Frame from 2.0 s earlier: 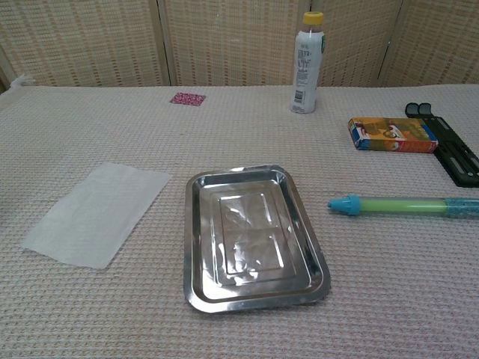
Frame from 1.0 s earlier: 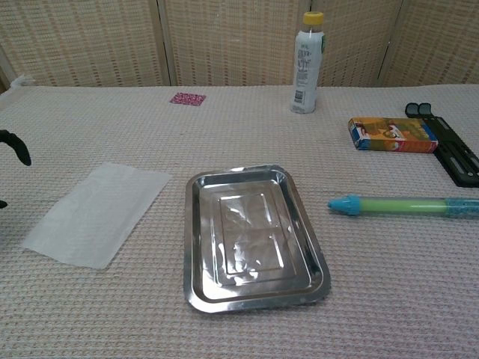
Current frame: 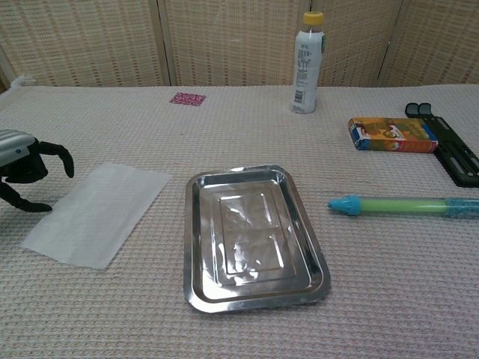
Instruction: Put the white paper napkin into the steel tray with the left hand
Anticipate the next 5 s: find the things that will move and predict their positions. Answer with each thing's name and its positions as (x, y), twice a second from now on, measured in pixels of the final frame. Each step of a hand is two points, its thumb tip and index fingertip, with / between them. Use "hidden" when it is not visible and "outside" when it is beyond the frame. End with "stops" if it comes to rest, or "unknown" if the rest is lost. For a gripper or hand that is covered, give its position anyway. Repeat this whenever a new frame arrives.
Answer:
white paper napkin: (98, 215) (98, 215) (108, 216) (117, 216) (127, 217) (130, 214) (128, 214) (118, 212) (107, 198) (109, 168) (152, 160)
left robot hand: (51, 209)/(71, 176) (41, 202)/(61, 171) (61, 215)/(79, 183) (70, 218)/(85, 187) (81, 223)/(102, 191) (91, 209)/(109, 194) (93, 198)/(107, 194) (84, 187)/(97, 187) (76, 169)/(89, 169) (89, 121)/(102, 129) (146, 116)/(157, 127)

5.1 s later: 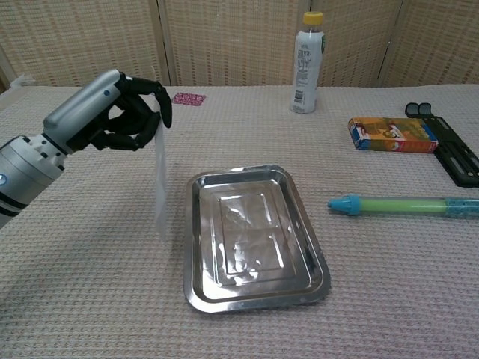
white paper napkin: (160, 159) (234, 156) (266, 217) (261, 229) (258, 233) (254, 233) (239, 236) stops
left robot hand: (158, 114)/(168, 126) (229, 105)/(239, 119) (248, 163)/(255, 177) (230, 186)/(242, 194) (216, 197)/(238, 196) (213, 222)/(249, 156) (178, 209)/(214, 143) (158, 204)/(197, 150) (149, 214)/(200, 211) (173, 232)/(222, 238) (162, 238)/(207, 242)

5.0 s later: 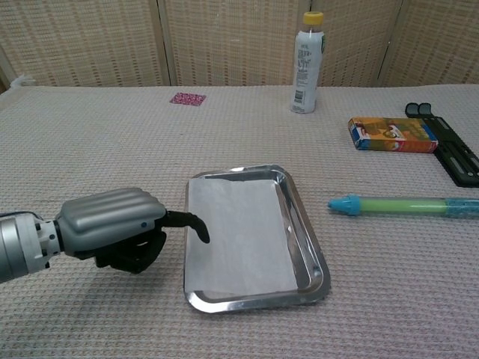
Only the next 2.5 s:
white paper napkin: (239, 236) (241, 238) (248, 239) (254, 237) stops
left robot hand: (162, 238)/(207, 242) (166, 252)/(209, 258) (178, 260)/(219, 267) (186, 260)/(227, 266) (181, 259)/(224, 264) (183, 252)/(232, 248)

